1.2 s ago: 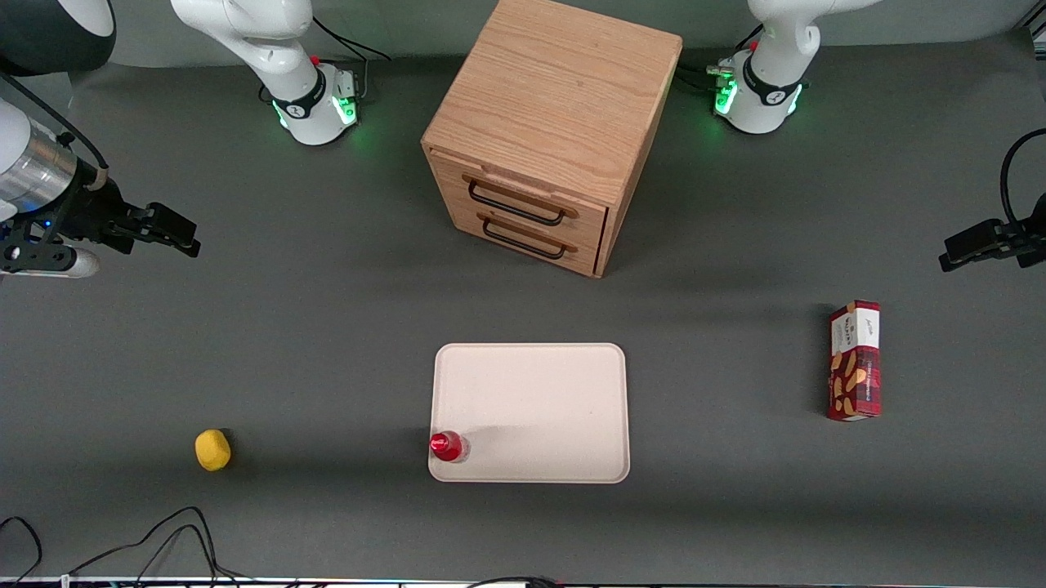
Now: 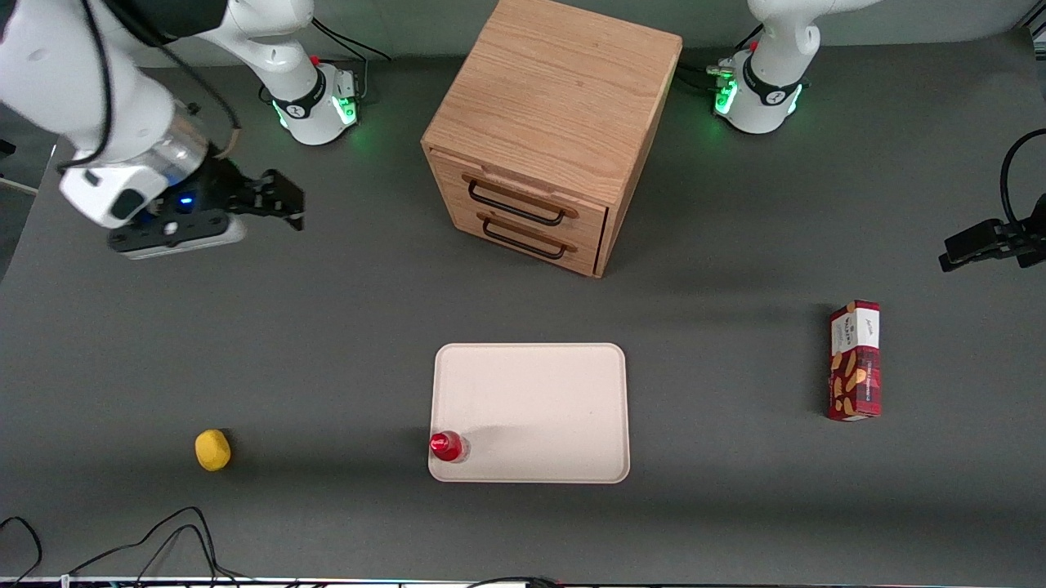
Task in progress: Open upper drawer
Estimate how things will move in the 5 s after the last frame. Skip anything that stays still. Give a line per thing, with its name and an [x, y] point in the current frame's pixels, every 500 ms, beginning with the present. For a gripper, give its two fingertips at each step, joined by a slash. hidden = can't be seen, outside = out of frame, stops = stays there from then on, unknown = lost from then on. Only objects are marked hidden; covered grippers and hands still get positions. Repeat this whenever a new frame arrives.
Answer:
gripper: [237, 237]/[300, 225] [351, 231]/[406, 196] [428, 232]/[462, 180] [455, 229]/[483, 174] [478, 230]/[500, 177] [486, 243]/[507, 193] [489, 248]/[509, 199] [492, 250]/[511, 203] [495, 260]/[514, 213] [492, 265]/[510, 219] [485, 278]/[504, 231]

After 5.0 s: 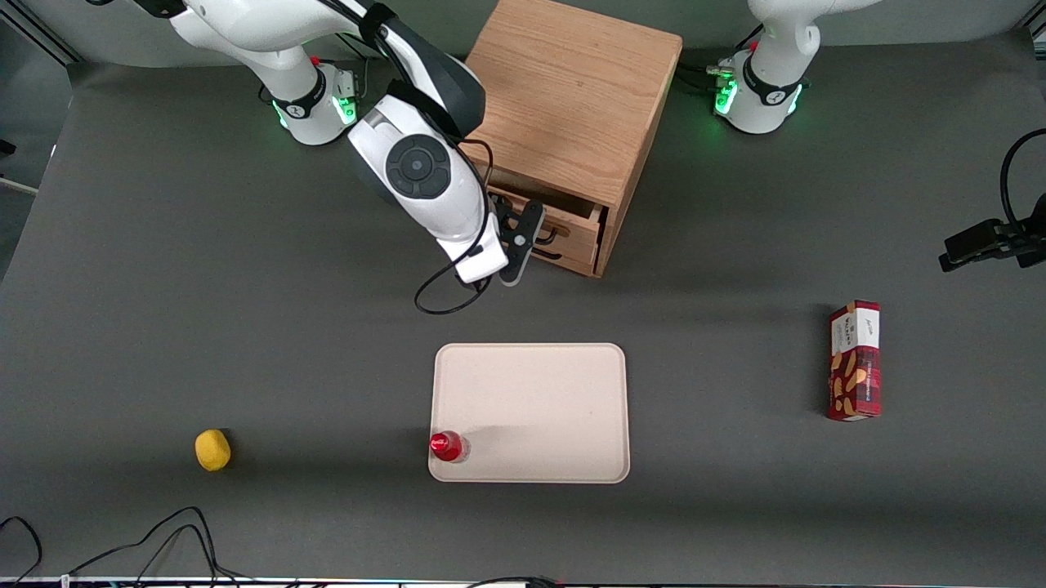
upper wooden drawer with black handle: [539, 150] [531, 169] [525, 182] [519, 196] [512, 211] [505, 226] [499, 241] [494, 253] stops
gripper: [486, 276]/[505, 230] [477, 298]/[498, 251] [472, 312]/[492, 264] [464, 326]/[485, 279] [453, 347]/[475, 299] [443, 362]/[467, 313] [430, 375]/[455, 326] [421, 385]/[448, 337] [418, 386]/[448, 338] [318, 388]/[367, 338] [182, 292]/[245, 268]

